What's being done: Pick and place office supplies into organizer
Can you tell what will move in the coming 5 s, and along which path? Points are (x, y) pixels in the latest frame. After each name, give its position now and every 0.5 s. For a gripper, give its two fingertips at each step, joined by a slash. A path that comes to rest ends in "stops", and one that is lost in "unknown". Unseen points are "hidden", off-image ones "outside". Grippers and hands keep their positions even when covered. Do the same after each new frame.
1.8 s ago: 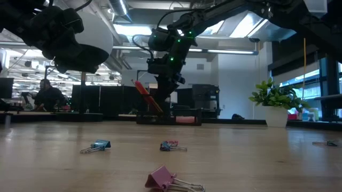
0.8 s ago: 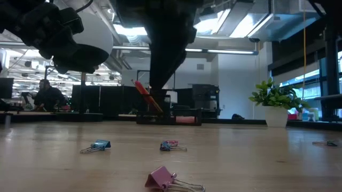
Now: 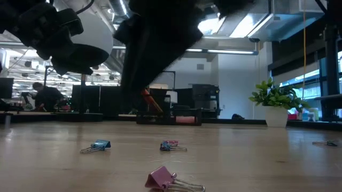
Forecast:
blue binder clip: (97, 146) (97, 146) (97, 146) (97, 146) (97, 146) (97, 146) (97, 146) (90, 120) (116, 87) (146, 72) hidden
robot's left gripper: (93, 73)/(90, 66) (89, 77)/(86, 70) (88, 78)/(85, 71) (87, 78)/(85, 71) (87, 78)/(85, 71) (87, 78)/(85, 71) (87, 78)/(85, 72) (87, 78)/(85, 72) (87, 79)/(85, 72) (87, 79)/(84, 72) (90, 79)/(88, 73)
robot's right gripper: (133, 91)/(124, 92) (110, 115)/(96, 108) (101, 126)/(84, 118) (109, 146)/(91, 138) (114, 151)/(95, 143) (111, 151)/(93, 143) (106, 149)/(97, 145) (103, 140)/(97, 137) (134, 69)/(133, 70) (154, 84)/(155, 85) (159, 104)/(161, 104)

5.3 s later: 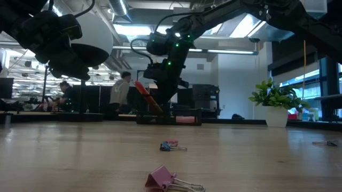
robot's right gripper: (160, 104)/(162, 104) (160, 104)/(163, 104) (159, 104)/(163, 104) (156, 88)/(158, 91) (159, 74)/(159, 79) (168, 88)/(169, 98) (183, 132)/(181, 130) (183, 144)/(182, 139) (169, 134)/(171, 131) stops

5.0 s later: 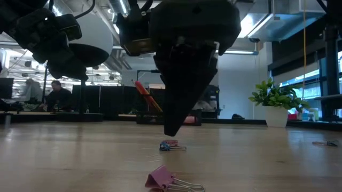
blue binder clip: (170, 147) (170, 147) (170, 147) (170, 147) (165, 143) (173, 142) (182, 142) (197, 142) (213, 140) stops
pink binder clip: (171, 143) (171, 143) (171, 143) (171, 143) (173, 141) (177, 140) (183, 140) (195, 139) (206, 138) stops
robot's right gripper: (169, 134)/(170, 131) (167, 134)/(169, 130) (164, 133)/(166, 130) (165, 143)/(167, 137) (168, 141)/(171, 134) (175, 142)/(172, 134) (179, 138)/(175, 131) (194, 138)/(185, 131) (206, 136)/(193, 128) (205, 125)/(194, 118) (199, 126)/(189, 119)

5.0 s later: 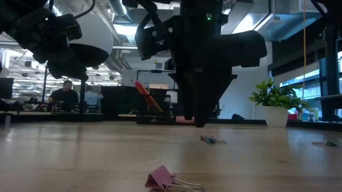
blue binder clip: (213, 140) (212, 140) (206, 137) stops
pink binder clip: (206, 138) (204, 138) (199, 135) stops
robot's left gripper: (88, 79)/(86, 73) (88, 79)/(86, 73) (88, 80)/(86, 73) (88, 80)/(86, 73) (87, 81)/(85, 75) (86, 82)/(83, 77) (88, 82)/(87, 76) (91, 81)/(91, 76) stops
robot's right gripper: (199, 126)/(189, 119) (207, 137)/(196, 129) (201, 127)/(193, 117) (220, 130)/(211, 123) (225, 140)/(215, 133) (238, 92)/(233, 94) (222, 106)/(221, 110) (220, 122)/(218, 124) (216, 134)/(213, 133) (214, 140)/(211, 138) (214, 150)/(212, 148)

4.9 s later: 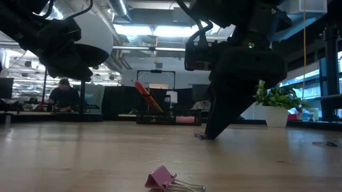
blue binder clip: (205, 137) (204, 137) (213, 138) (208, 126) (179, 89) hidden hidden hidden hidden hidden hidden
pink binder clip: (199, 135) (203, 135) (213, 137) stops
robot's right gripper: (213, 150)/(211, 147) (221, 153)/(221, 153) (221, 144)/(221, 144) (209, 126)/(209, 126) (182, 92)/(182, 92) (158, 66)/(158, 66) (156, 93)/(156, 93) (161, 104)/(162, 104) (161, 104)/(162, 104) (157, 90)/(161, 92) (188, 50)/(184, 58)

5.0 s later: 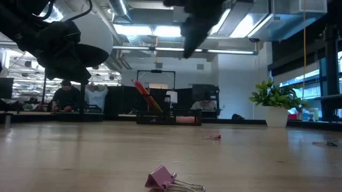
pink binder clip: (214, 137) (214, 137) (214, 137) (213, 137) (209, 139) (205, 140) (202, 140) (201, 140) hidden hidden hidden
robot's right gripper: (188, 50)/(184, 58) (215, 84)/(200, 87) (223, 124)/(208, 122) (216, 133)/(205, 129) (220, 142)/(207, 138) (223, 143)/(210, 139) (214, 140)/(199, 137) (208, 149)/(197, 145) (204, 148)/(199, 146) (201, 141)/(197, 141) (154, 77)/(155, 78)

